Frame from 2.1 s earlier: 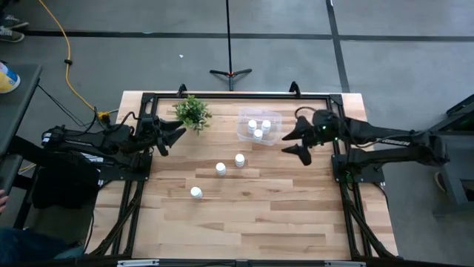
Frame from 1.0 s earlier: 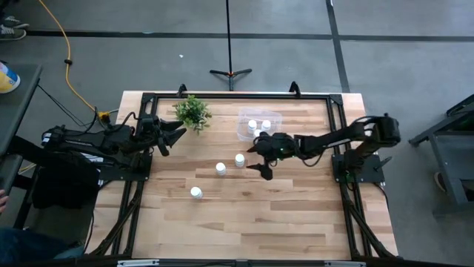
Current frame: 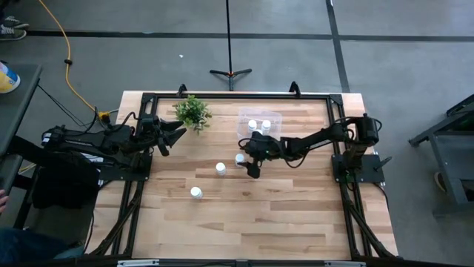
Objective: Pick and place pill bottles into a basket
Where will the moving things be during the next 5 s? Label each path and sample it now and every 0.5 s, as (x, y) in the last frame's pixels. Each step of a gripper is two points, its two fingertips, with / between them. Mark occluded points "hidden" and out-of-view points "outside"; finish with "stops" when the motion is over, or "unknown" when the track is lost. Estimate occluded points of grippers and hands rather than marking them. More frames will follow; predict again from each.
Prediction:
white pill bottle: (240, 160) (240, 160) (240, 160) (240, 160) (239, 160) (238, 160) (237, 154) (240, 138) (254, 135) (271, 135) (288, 135)
robot's right gripper: (238, 163)/(240, 149) (236, 165)/(239, 152) (236, 165)/(239, 152) (236, 164)/(239, 152) (236, 163)/(238, 155) (234, 161)/(236, 154) (234, 156)/(236, 150) (236, 140)/(238, 133) (252, 126)/(254, 118) (275, 126)/(275, 118) (292, 136)/(289, 127)

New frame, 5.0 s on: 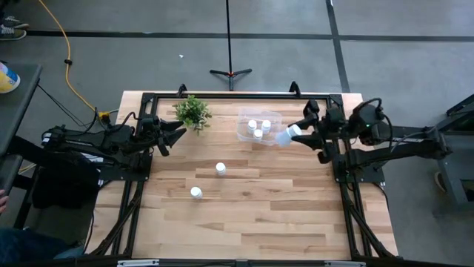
white pill bottle: (288, 135) (308, 141) (308, 143) (292, 129) (291, 109) (291, 108) (284, 118) (281, 119) (280, 114) (274, 122) (270, 130)
robot's right gripper: (292, 136)/(289, 127) (324, 145)/(318, 134) (323, 145)/(317, 135) (290, 134)/(288, 125) (289, 110)/(294, 103) (291, 103)/(297, 97) (280, 119)/(284, 113) (278, 123)/(282, 118) (281, 112)/(285, 107) (270, 122)/(274, 117) (267, 130)/(270, 126)

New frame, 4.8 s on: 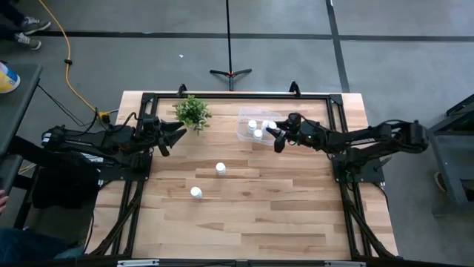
white pill bottle: (252, 127) (252, 127) (252, 127) (252, 127) (252, 127) (252, 127) (252, 127) (256, 126) (260, 126) stops

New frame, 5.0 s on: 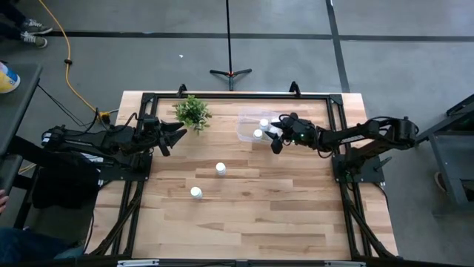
robot's left gripper: (183, 123)/(186, 130) (183, 123)/(186, 130) (183, 123)/(186, 130) (183, 123)/(186, 130) (183, 123)/(187, 131) (202, 139)/(203, 151) (210, 161)/(208, 177) (204, 182)/(200, 202) stops
robot's right gripper: (265, 132)/(270, 125) (271, 126)/(274, 117) (287, 135)/(289, 127) (294, 138)/(295, 133) (294, 139)/(295, 134) (294, 137)/(295, 133) (293, 139)/(294, 135) stops

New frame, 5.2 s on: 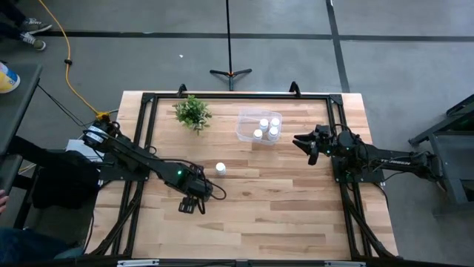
white pill bottle: hidden hidden hidden hidden hidden (224, 172) (235, 161) (243, 154) (238, 164) (233, 174) (244, 158)
robot's left gripper: (200, 186)/(197, 201) (199, 187)/(196, 200) (198, 190)/(196, 200) (198, 191)/(196, 201) (206, 180)/(206, 190) (223, 164)/(224, 175) (237, 151)/(238, 163) (243, 146)/(243, 158) (238, 162)/(230, 176) (236, 165)/(227, 179) (244, 152)/(240, 163)

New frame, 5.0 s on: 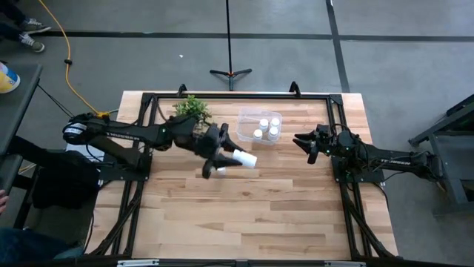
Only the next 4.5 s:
white pill bottle: (244, 158) (246, 150) (254, 136) (254, 126) (257, 119) (255, 120) hidden hidden hidden hidden
robot's left gripper: (244, 152)/(240, 163) (244, 145)/(243, 154) (252, 131)/(253, 142) (252, 122)/(254, 131) (254, 112)/(256, 122) (248, 117)/(250, 126) (247, 122)/(249, 131) (246, 125)/(248, 134) (245, 128)/(247, 137) (246, 129)/(247, 138)

